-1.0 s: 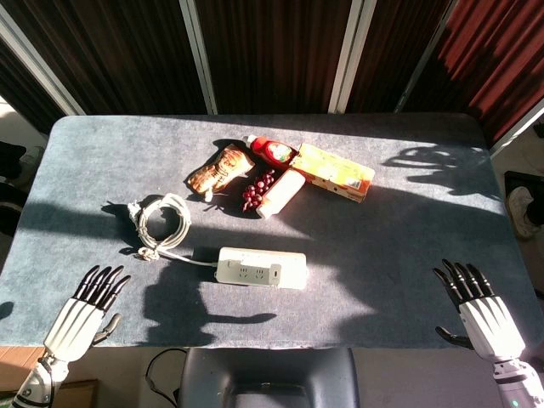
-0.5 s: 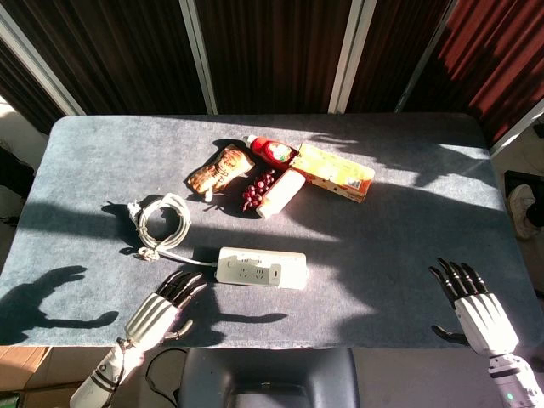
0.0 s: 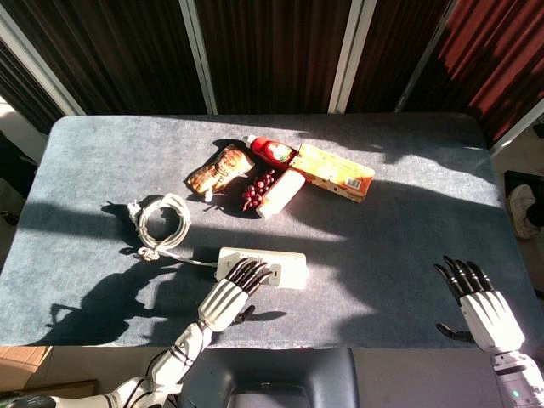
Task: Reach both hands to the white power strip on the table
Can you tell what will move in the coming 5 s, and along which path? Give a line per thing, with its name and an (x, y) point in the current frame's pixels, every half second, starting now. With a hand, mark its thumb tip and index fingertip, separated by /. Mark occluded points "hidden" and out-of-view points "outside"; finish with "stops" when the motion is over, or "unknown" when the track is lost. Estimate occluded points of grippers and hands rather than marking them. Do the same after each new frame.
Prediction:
left robot hand: (253, 307)/(272, 273) (275, 295)/(294, 262) (280, 291)/(299, 259) (281, 289)/(298, 258) (281, 290)/(295, 265) (280, 291)/(298, 267) (280, 289)/(294, 264) (281, 286)/(294, 260) (267, 271)/(280, 244) (207, 264)/(216, 234) (172, 275)/(177, 240)
right robot hand: (437, 325)/(434, 265) (440, 321)/(439, 261) (444, 321)/(445, 260) (445, 322)/(444, 261) (417, 320)/(405, 265) (339, 318)/(309, 293) (323, 310)/(295, 286) (315, 306)/(288, 282) (324, 298)/(298, 272) (356, 288)/(336, 256) (380, 286)/(362, 249)

